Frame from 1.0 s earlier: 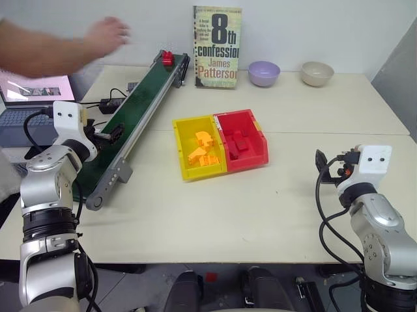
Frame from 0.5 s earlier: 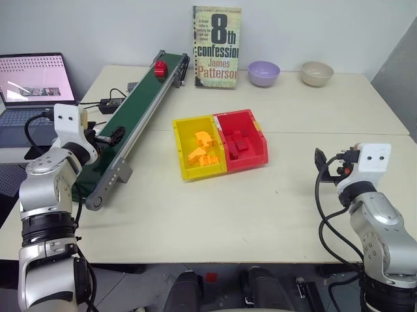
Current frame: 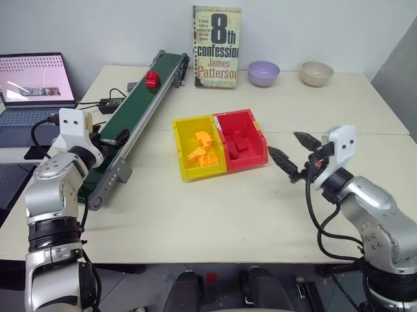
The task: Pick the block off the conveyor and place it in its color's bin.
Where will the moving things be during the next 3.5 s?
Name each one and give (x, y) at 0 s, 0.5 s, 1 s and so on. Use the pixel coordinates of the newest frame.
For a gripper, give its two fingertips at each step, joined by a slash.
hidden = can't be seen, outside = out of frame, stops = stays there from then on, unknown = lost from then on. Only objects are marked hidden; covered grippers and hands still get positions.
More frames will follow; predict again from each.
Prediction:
red block: (152, 79) (144, 92) (133, 107) (120, 124) (105, 137) (106, 131) (222, 112) (238, 144)
left gripper: (128, 131)/(100, 126) (129, 127)/(101, 123) (133, 127)/(106, 123) (133, 128)/(107, 124) (121, 133)/(102, 131) (124, 125)/(106, 122) (242, 116)/(235, 105) (253, 130)/(246, 114)
right gripper: (268, 146)/(293, 133) (245, 161)/(263, 134) (242, 168)/(258, 140) (240, 166)/(256, 137) (240, 162)/(257, 135) (248, 166)/(266, 140) (263, 163)/(290, 144) (270, 164)/(300, 151)

